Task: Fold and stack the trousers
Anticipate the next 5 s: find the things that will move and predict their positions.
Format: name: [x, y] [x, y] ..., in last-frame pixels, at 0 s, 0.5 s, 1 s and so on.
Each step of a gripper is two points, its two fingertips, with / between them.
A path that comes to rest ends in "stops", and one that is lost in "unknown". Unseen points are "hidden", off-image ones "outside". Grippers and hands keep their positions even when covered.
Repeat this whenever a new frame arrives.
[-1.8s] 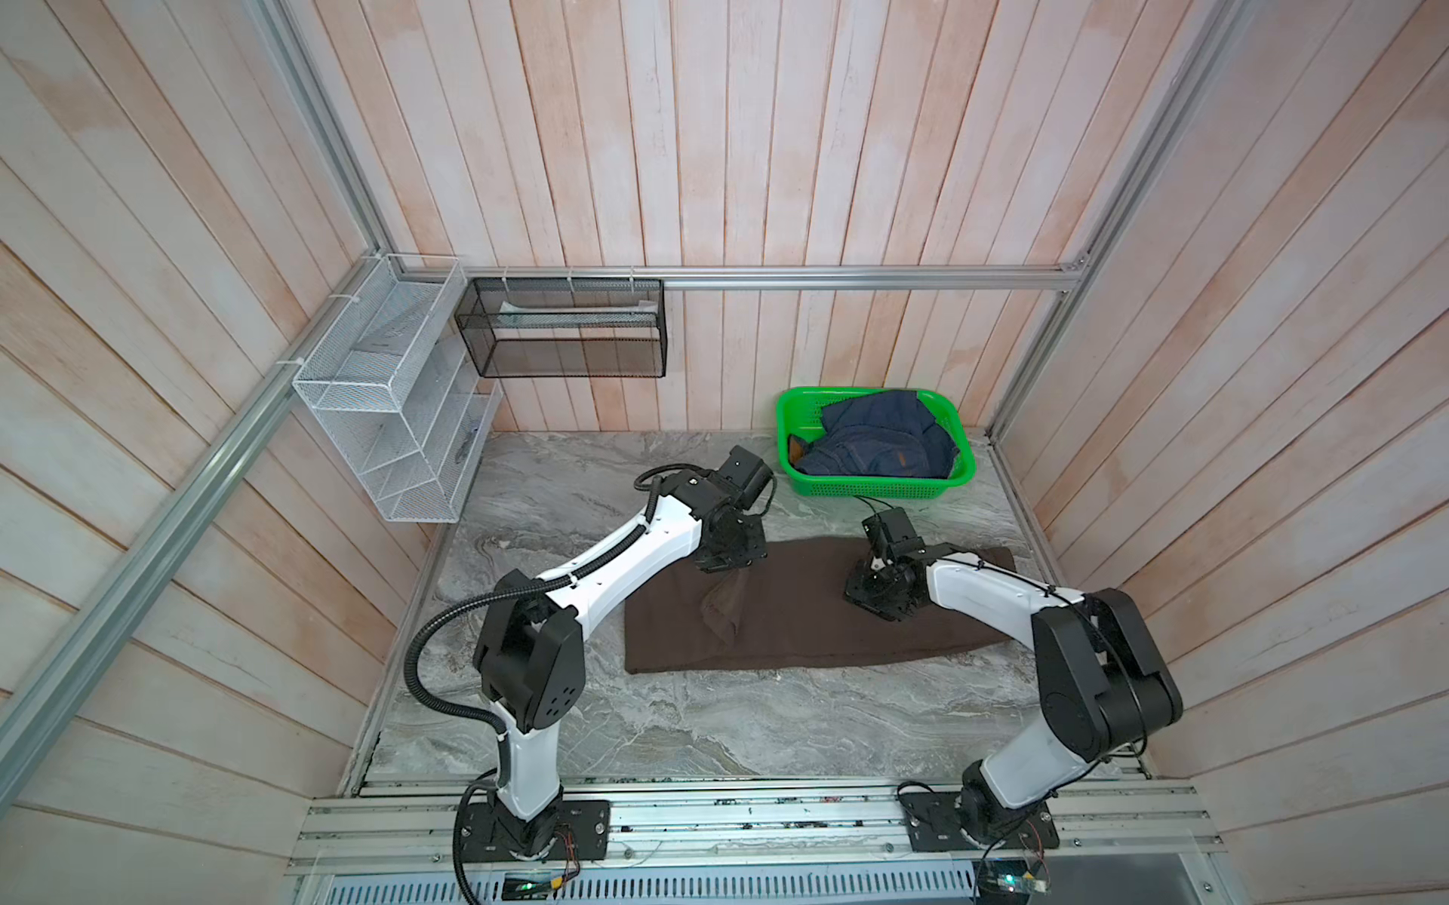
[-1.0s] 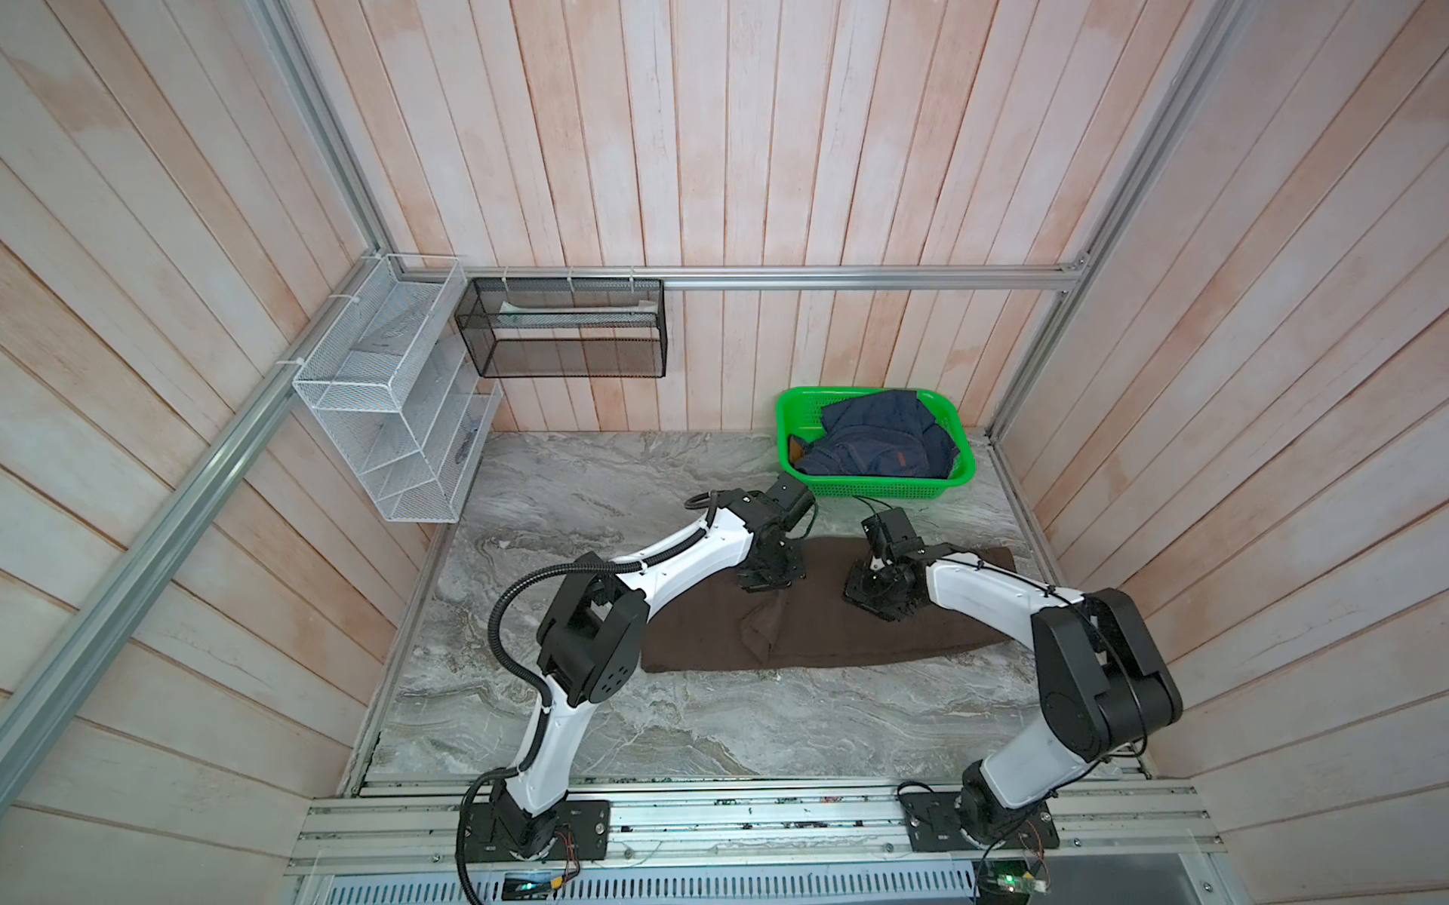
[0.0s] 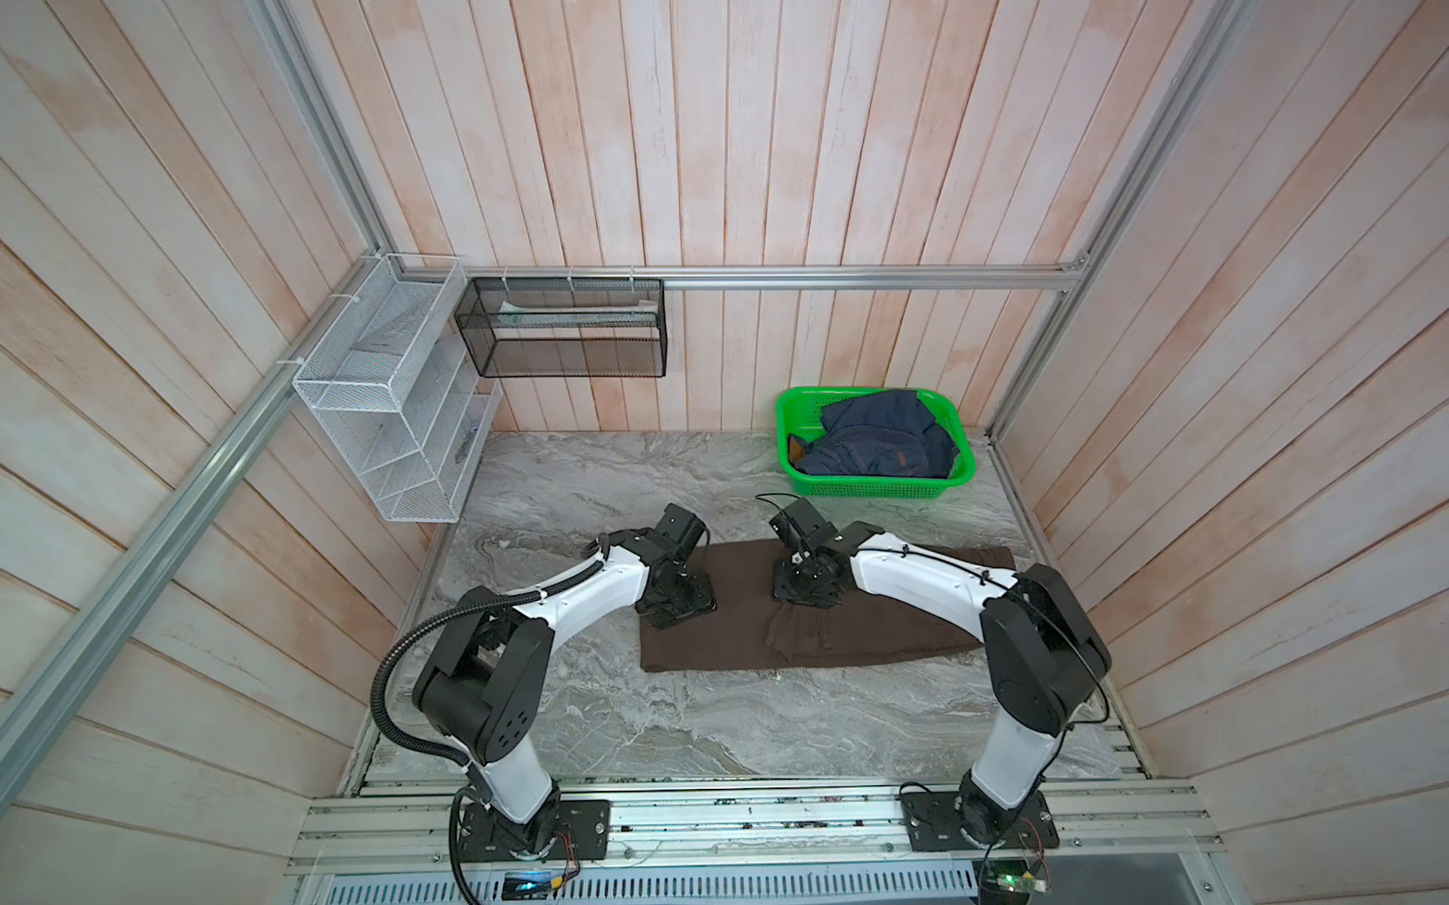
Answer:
brown trousers: [820, 604] [820, 604] [820, 604] [820, 604] [820, 604] [820, 604] [797, 604] [740, 604] [691, 604] [691, 601] [706, 601]
robot's left gripper: [683, 621]/[714, 609] [681, 625]/[710, 614] [673, 626]/[702, 616] [660, 598]/[695, 586] [616, 628]/[654, 615] [633, 626]/[664, 614] [657, 623]/[658, 623] [566, 606]/[568, 606] [518, 597]/[520, 596] [531, 579]/[533, 578] [572, 558]/[574, 558]
robot's right gripper: [775, 591]/[802, 595] [788, 611]/[793, 611] [840, 609]/[855, 611] [797, 595]/[815, 596] [813, 604]/[830, 606] [813, 607]/[830, 609] [810, 606]/[827, 608] [802, 569]/[826, 575] [843, 576]/[867, 586] [855, 586]/[879, 596] [859, 590]/[877, 597]

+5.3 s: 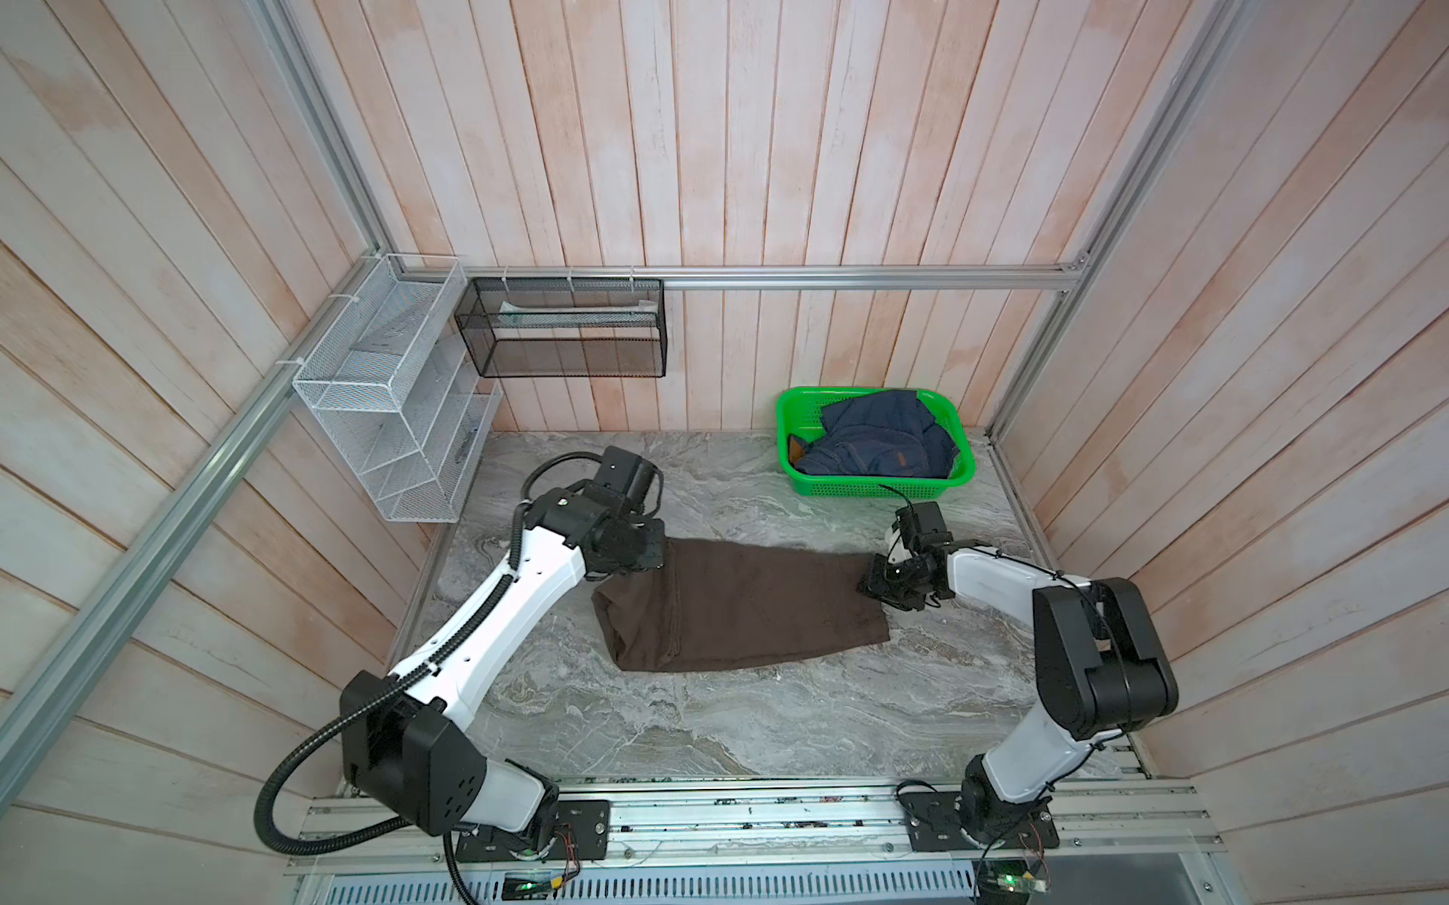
brown trousers: [729, 604] [765, 604] [783, 600] [785, 600] [786, 600] [786, 600] [786, 600] [786, 600] [786, 598] [757, 586] [722, 584]
robot's left gripper: [648, 555]/[649, 555] [774, 563]/[776, 563] [847, 571]/[849, 571] [853, 586]/[855, 586] [854, 585]/[870, 587] [841, 548]/[872, 550] [724, 593]/[747, 587] [730, 609]/[753, 605] [719, 627]/[746, 620] [693, 622]/[719, 612] [610, 616]/[639, 605]
robot's right gripper: [858, 589]/[875, 596] [856, 589]/[872, 595] [855, 588]/[870, 595] [855, 588]/[870, 595] [872, 589]/[892, 599] [882, 565]/[903, 576] [856, 576]/[866, 582] [874, 579]/[883, 585] [855, 616]/[864, 622] [830, 610]/[840, 615] [770, 601]/[787, 608]

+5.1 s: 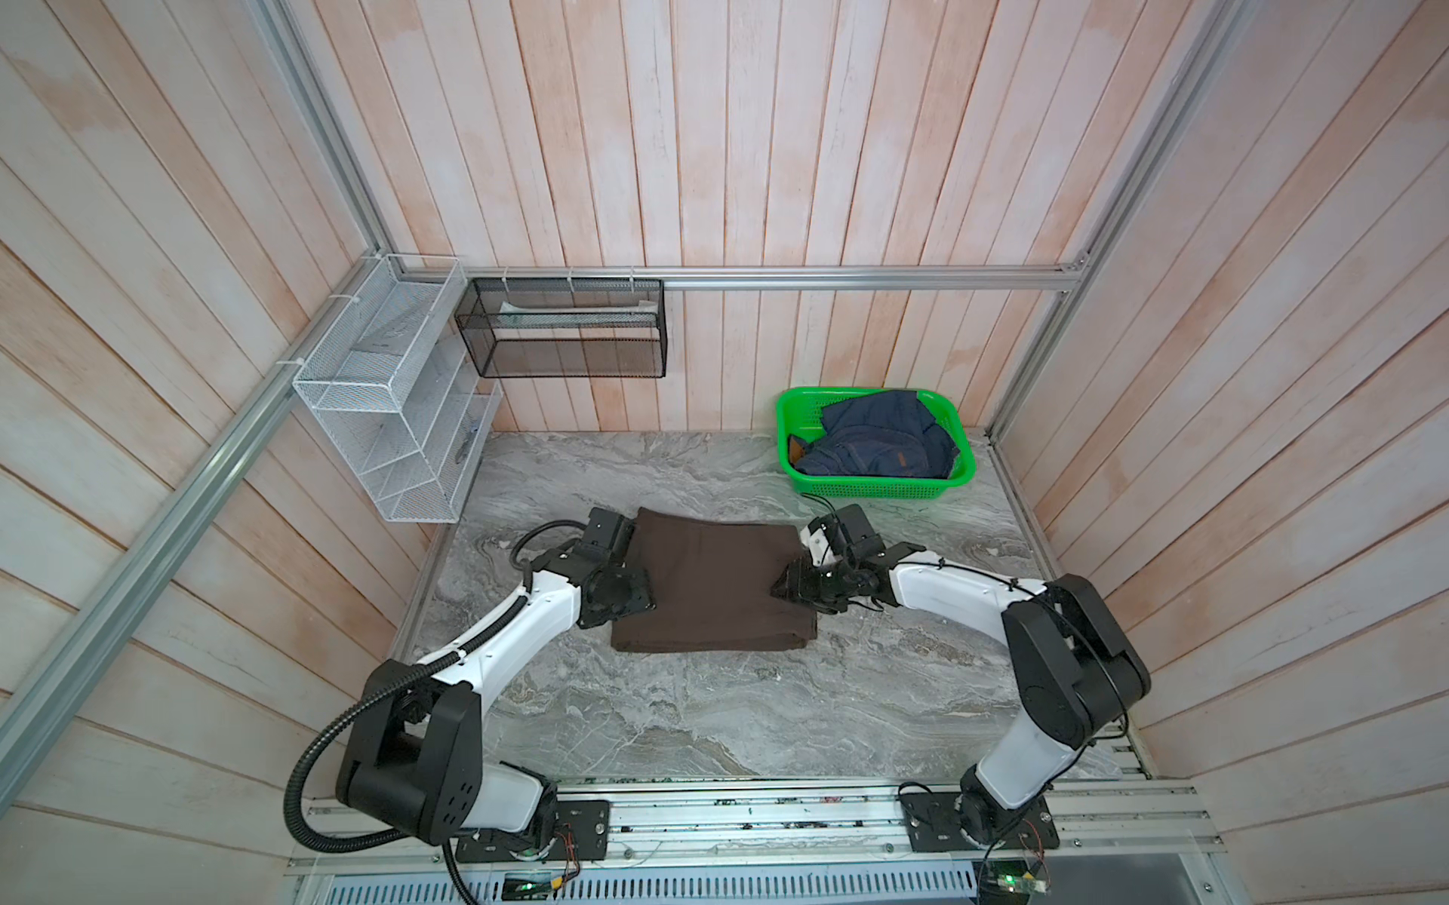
brown trousers: [716, 584] [716, 584] [707, 580] [663, 555] [635, 535] [625, 528] [610, 512] [582, 482] [568, 471] stops
robot's left gripper: [619, 607]/[654, 597] [692, 600]/[739, 594] [701, 602]/[747, 597] [640, 571]/[684, 562] [610, 540]/[655, 538] [596, 562]/[644, 558] [577, 543]/[619, 537] [554, 510]/[596, 507] [543, 496]/[585, 494] [545, 463]/[603, 459] [514, 529]/[574, 512]
robot's right gripper: [772, 590]/[794, 598] [838, 537]/[866, 547] [852, 558]/[881, 569] [849, 559]/[876, 571] [846, 557]/[873, 570] [841, 564]/[868, 576] [841, 564]/[868, 576] [840, 564]/[867, 576] [840, 557]/[867, 569] [861, 537]/[891, 545] [905, 533]/[942, 539]

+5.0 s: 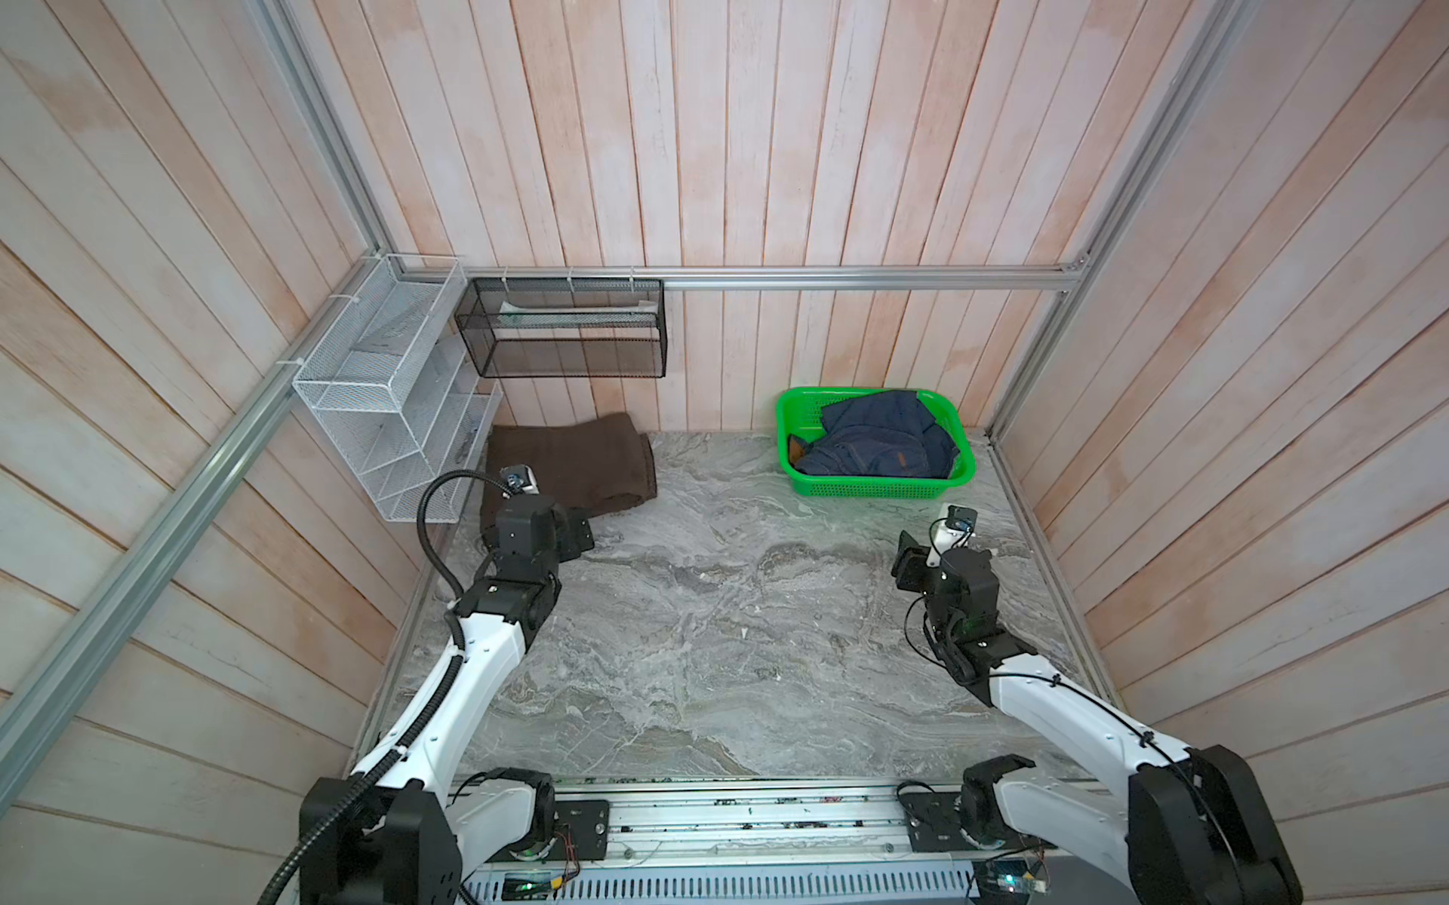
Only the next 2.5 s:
robot's left gripper: [514, 529]/[573, 512] [490, 573]/[547, 545] [473, 589]/[529, 558] [476, 591]/[531, 562] [496, 570]/[547, 548] [522, 557]/[576, 547]
robot's right gripper: [905, 533]/[942, 539] [965, 548]/[1004, 561] [956, 557]/[994, 569] [948, 542]/[997, 555] stops

